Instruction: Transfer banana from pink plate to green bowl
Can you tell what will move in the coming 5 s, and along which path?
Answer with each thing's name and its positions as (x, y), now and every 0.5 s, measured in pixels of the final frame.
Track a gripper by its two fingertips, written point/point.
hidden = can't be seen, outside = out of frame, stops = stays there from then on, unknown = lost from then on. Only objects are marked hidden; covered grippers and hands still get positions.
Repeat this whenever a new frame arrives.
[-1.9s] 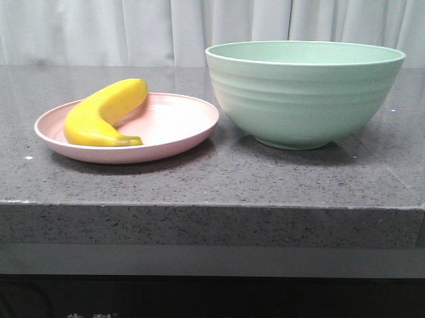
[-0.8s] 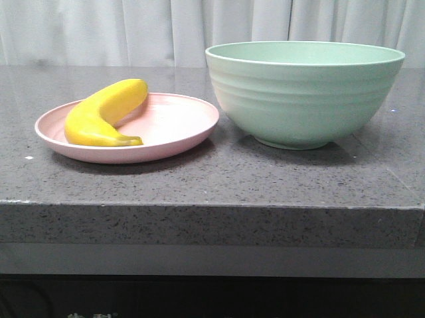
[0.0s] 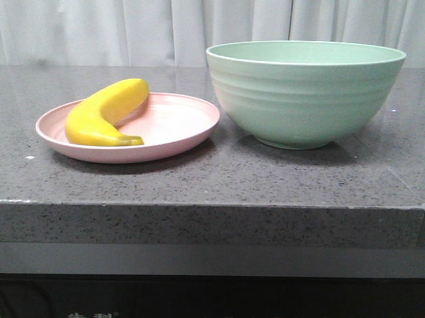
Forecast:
yellow banana: (104, 113) (104, 113) (104, 113) (104, 113) (104, 112) (111, 82) (82, 21) (40, 5) (32, 4) (29, 5) (24, 6)
robot's left gripper: outside outside outside (42, 79)/(89, 81) (70, 126)/(114, 128) (89, 114)/(112, 115) (99, 9)/(123, 6) outside outside outside outside

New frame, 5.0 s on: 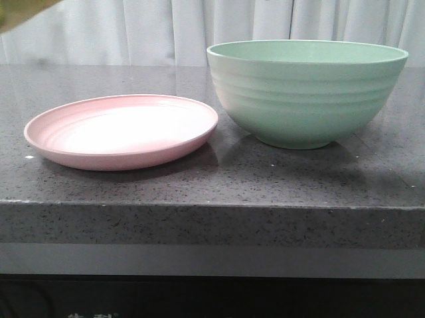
yellow banana: (21, 6) (176, 15) (302, 36) (294, 60) (289, 64) stops
robot's right gripper: outside outside outside (282, 2)/(302, 6) outside outside outside outside outside stops

